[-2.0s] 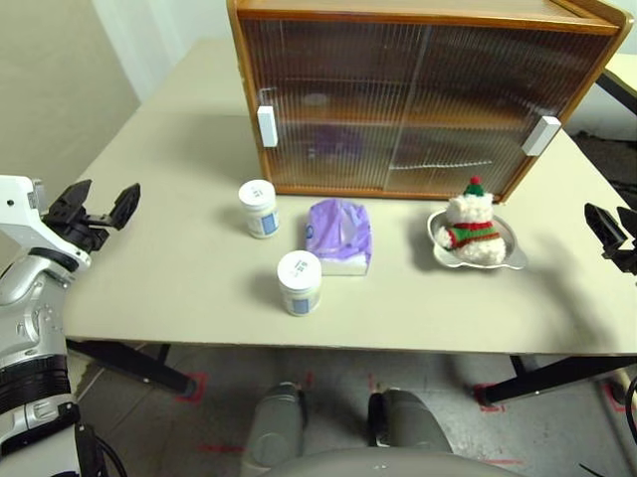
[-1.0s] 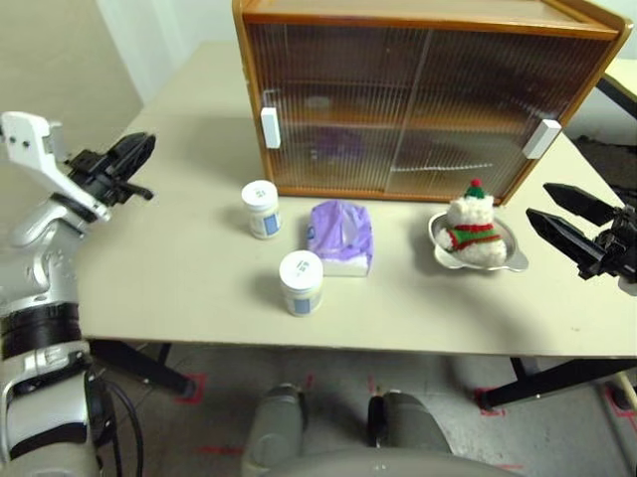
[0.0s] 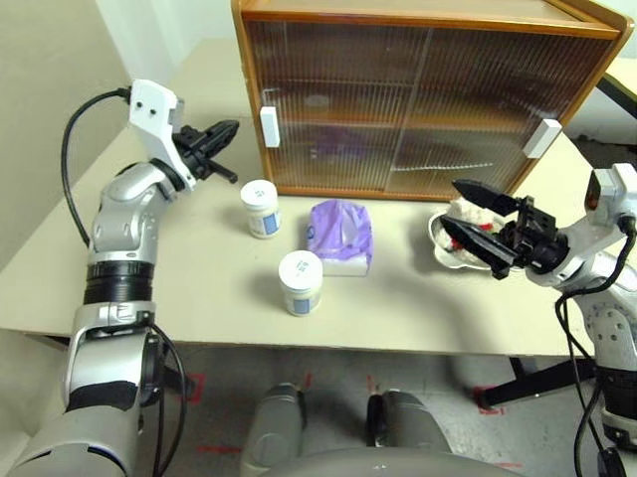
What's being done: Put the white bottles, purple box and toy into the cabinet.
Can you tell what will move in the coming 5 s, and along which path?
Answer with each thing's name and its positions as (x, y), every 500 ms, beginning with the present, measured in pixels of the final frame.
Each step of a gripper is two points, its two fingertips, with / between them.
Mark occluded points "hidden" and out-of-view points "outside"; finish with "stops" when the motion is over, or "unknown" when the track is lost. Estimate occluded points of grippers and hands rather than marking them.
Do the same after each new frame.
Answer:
ribbed glass sliding door: (333, 105) (333, 105) (333, 105) (333, 105) (342, 106) (381, 107) (417, 107) (428, 107) (429, 108) (449, 109) (467, 109)
white bottle with blue label: (260, 210) (260, 210) (260, 210) (260, 210) (260, 210) (254, 212) (243, 214) (233, 218) (231, 219) (244, 215) (255, 212)
white bottle with blue label: (300, 283) (300, 283) (300, 283) (300, 283) (300, 283) (295, 285) (286, 287) (277, 291) (276, 292) (287, 287) (296, 284)
purple tissue pack: (338, 236) (338, 236) (338, 236) (338, 236) (338, 236) (332, 237) (323, 238) (315, 241) (313, 242) (324, 239) (333, 237)
left gripper: (236, 120)/(239, 123) (245, 121)/(248, 124) (249, 122)/(252, 125) (254, 121)/(256, 124) (267, 121)/(269, 125) (308, 119)/(309, 123) (344, 114)/(345, 118) (354, 113)/(355, 116) (321, 125)/(327, 134) (253, 167)/(270, 187) (201, 206)/(228, 235)
right gripper: (439, 217)/(452, 182) (429, 217)/(443, 181) (430, 222)/(443, 186) (425, 220)/(439, 183) (422, 222)/(435, 185) (426, 217)/(442, 182) (442, 221)/(463, 186) (451, 222)/(475, 188) (456, 221)/(478, 188) (462, 219)/(481, 187) (463, 221)/(479, 189)

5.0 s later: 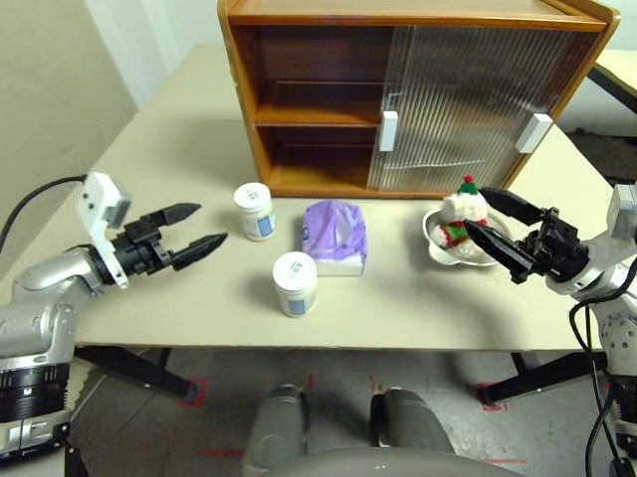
ribbed glass sliding door: (467, 109) (465, 108) (464, 107) (467, 107) (468, 107) (469, 106) (465, 102) (467, 96) (472, 88) (463, 84) (463, 84)
white bottle with blue label: (255, 212) (253, 212) (252, 212) (254, 212) (257, 209) (295, 173) (303, 159) (302, 148) (305, 139) stops
white bottle with blue label: (296, 284) (293, 285) (293, 285) (295, 285) (295, 285) (295, 285) (291, 286) (290, 285) (288, 283) (283, 285) (283, 285)
left gripper: (201, 206)/(228, 235) (217, 211)/(244, 236) (227, 219)/(253, 241) (250, 214)/(279, 236) (255, 209)/(282, 230) (290, 180)/(317, 196) (294, 167)/(321, 181) (291, 157)/(318, 169) (294, 150)/(320, 160) (289, 147)/(327, 158) (288, 140)/(328, 152)
right gripper: (463, 221)/(479, 189) (462, 220)/(479, 188) (463, 221)/(480, 191) (466, 222)/(484, 190) (468, 224)/(486, 192) (466, 224)/(485, 192) (465, 230)/(485, 197) (461, 229)/(481, 195) (453, 224)/(477, 190) (454, 234)/(479, 200) (454, 226)/(478, 190)

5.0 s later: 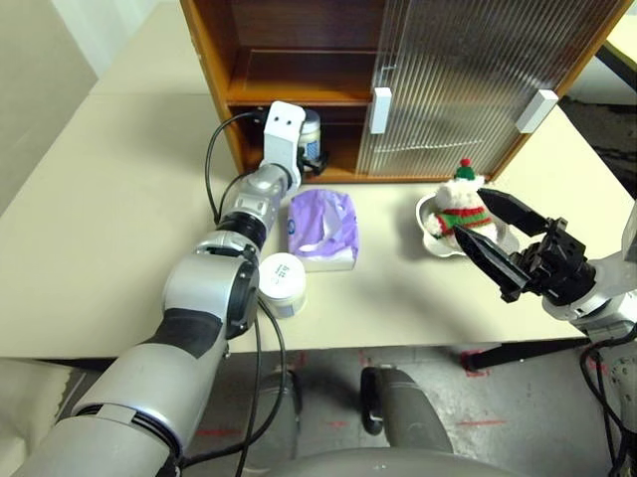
ribbed glass sliding door: (463, 84) (460, 84) (460, 84) (462, 85) (469, 89) (463, 91) (458, 93) stops
white bottle with blue label: (283, 285) (281, 284) (281, 284) (284, 282) (290, 279) (288, 280) (287, 281) (284, 283) (288, 282) (295, 282) (298, 281)
purple tissue pack: (323, 230) (322, 230) (321, 230) (325, 229) (338, 230) (336, 231) (333, 232) stops
left gripper: (288, 140)/(328, 152) (281, 150)/(322, 162) (279, 157)/(316, 169) (296, 167)/(303, 171) (303, 163)/(308, 166) (309, 155)/(314, 158) (315, 147)/(320, 150) (317, 143)/(322, 146) (317, 146)/(323, 148) (303, 145)/(317, 152) (293, 144)/(308, 149)
right gripper: (454, 226)/(478, 190) (443, 218)/(464, 183) (440, 212)/(459, 176) (431, 215)/(450, 180) stops

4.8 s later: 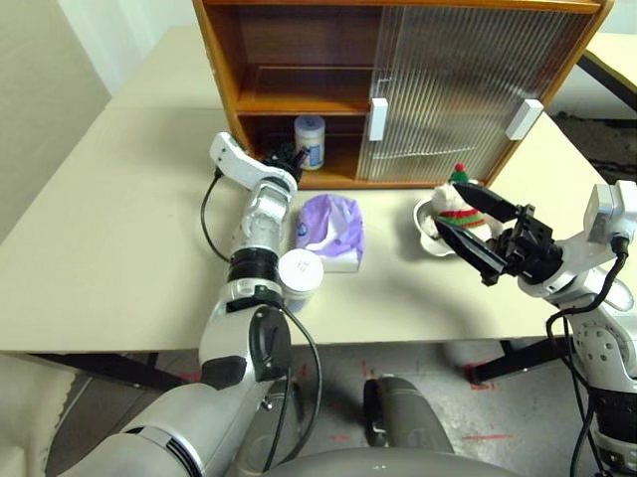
ribbed glass sliding door: (455, 94) (455, 94) (455, 94) (457, 94) (456, 94) (455, 94) (468, 98) (474, 100) (467, 102) stops
white bottle with blue label: (310, 142) (311, 142) (313, 142) (320, 141) (324, 141) (327, 140) (339, 141) (343, 142) (340, 145) stops
white bottle with blue label: (298, 281) (298, 281) (298, 281) (296, 281) (291, 280) (286, 279) (293, 280) (297, 281) (296, 283) (273, 251) (281, 196)
left gripper: (291, 144)/(308, 150) (296, 143)/(308, 148) (301, 142)/(308, 145) (306, 145)/(311, 148) (304, 160)/(308, 164) (303, 175)/(306, 179) (295, 218)/(296, 241) (281, 260)/(282, 309) (301, 270)/(304, 317) (285, 239)/(295, 278) (283, 191)/(304, 217)
right gripper: (433, 219)/(453, 183) (435, 219)/(455, 183) (438, 219)/(458, 184) (442, 223)/(461, 187) (449, 228)/(464, 191) (455, 233)/(467, 196) (456, 236)/(465, 197) (456, 238)/(463, 198) (456, 242)/(464, 202) (455, 244)/(464, 204) (434, 240)/(447, 202)

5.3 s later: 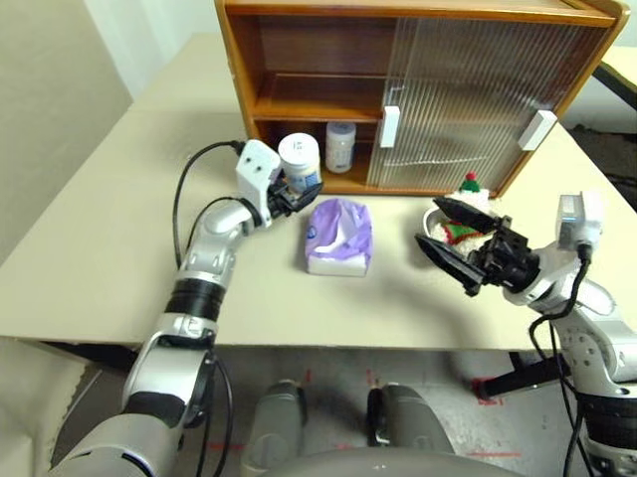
ribbed glass sliding door: (468, 104) (474, 99) (482, 91) (485, 86) (485, 84) (484, 84) (481, 84) (478, 90) (465, 100) (448, 105) (444, 106)
white bottle with blue label: (340, 145) (342, 140) (343, 133) (343, 129) (343, 128) (343, 128) (344, 129) (345, 134) (338, 143) (328, 149) (326, 150)
white bottle with blue label: (302, 166) (302, 154) (300, 143) (304, 134) (308, 132) (308, 132) (310, 135) (310, 139) (305, 149) (297, 155) (295, 157)
purple tissue pack: (339, 236) (340, 235) (340, 232) (340, 230) (340, 229) (341, 228) (342, 227) (342, 229) (337, 226) (330, 160) (321, 101)
left gripper: (296, 167)/(323, 184) (291, 156)/(321, 167) (289, 147)/(319, 156) (290, 140)/(323, 149) (288, 139)/(328, 150) (285, 140)/(330, 151) (282, 154)/(323, 166) (287, 187)/(318, 200) (318, 222)/(327, 231) (301, 162)/(308, 172) (294, 96)/(300, 104)
right gripper: (415, 236)/(433, 200) (389, 232)/(410, 198) (390, 227)/(413, 195) (397, 222)/(422, 191) (399, 221)/(424, 189) (398, 214)/(421, 180) (395, 210)/(415, 176) (403, 217)/(422, 181) (414, 228)/(436, 191) (419, 225)/(441, 187) (418, 226)/(441, 188)

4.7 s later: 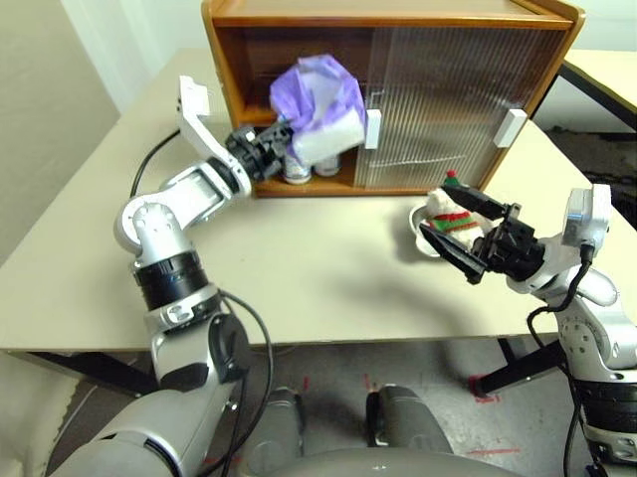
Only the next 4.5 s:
ribbed glass sliding door: (445, 106) (444, 106) (440, 106) (437, 106) (434, 105) (422, 104) (425, 106) (421, 106) (394, 105) (347, 106)
white bottle with blue label: (326, 150) (325, 150) (322, 150) (319, 151) (317, 152) (309, 153) hidden (308, 153) (299, 154) (300, 154)
white bottle with blue label: (296, 157) (294, 157) (291, 157) (289, 158) (287, 159) (278, 161) (282, 161) (278, 161) (268, 163) (271, 162)
purple tissue pack: (318, 110) (322, 92) (322, 86) (318, 86) (309, 85) (292, 89) (295, 87) (291, 87) (278, 89) (280, 90)
left gripper: (288, 120)/(294, 129) (299, 75)/(305, 83) (296, 56)/(314, 53) (313, 75)/(324, 76) (324, 88)/(329, 92) (338, 110)/(342, 115) (382, 120)/(386, 124) (374, 115)/(378, 119) (347, 110)/(350, 114) (300, 110)/(303, 114)
right gripper: (419, 225)/(441, 186) (418, 227)/(441, 190) (417, 228)/(441, 192) (415, 227)/(440, 191) (415, 228)/(441, 191) (424, 227)/(452, 188) (439, 224)/(468, 188) (440, 224)/(468, 189) (438, 222)/(466, 187) (433, 220)/(459, 184)

